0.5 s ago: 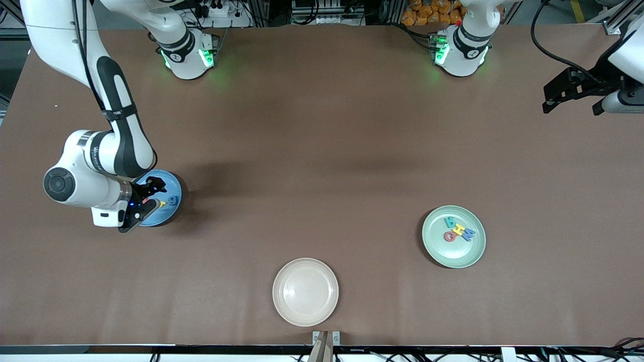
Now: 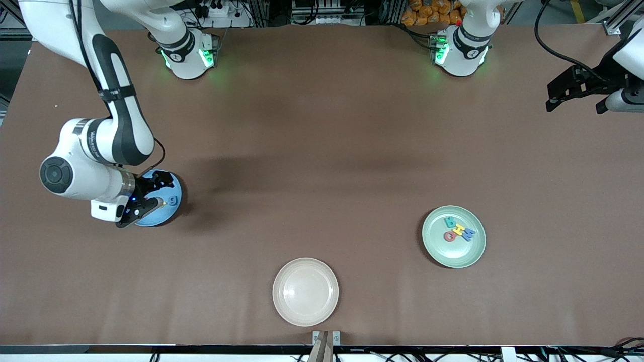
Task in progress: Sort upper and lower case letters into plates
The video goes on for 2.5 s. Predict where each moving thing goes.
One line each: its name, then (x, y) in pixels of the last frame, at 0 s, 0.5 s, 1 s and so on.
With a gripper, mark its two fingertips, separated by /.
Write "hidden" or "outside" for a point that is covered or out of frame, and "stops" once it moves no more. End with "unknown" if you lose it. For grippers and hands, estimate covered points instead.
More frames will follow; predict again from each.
robot's right gripper: (147, 201)/(171, 185) (151, 178)/(176, 165) (134, 165)/(163, 155) (89, 162)/(125, 157) (34, 149)/(76, 146) (19, 138)/(64, 135)

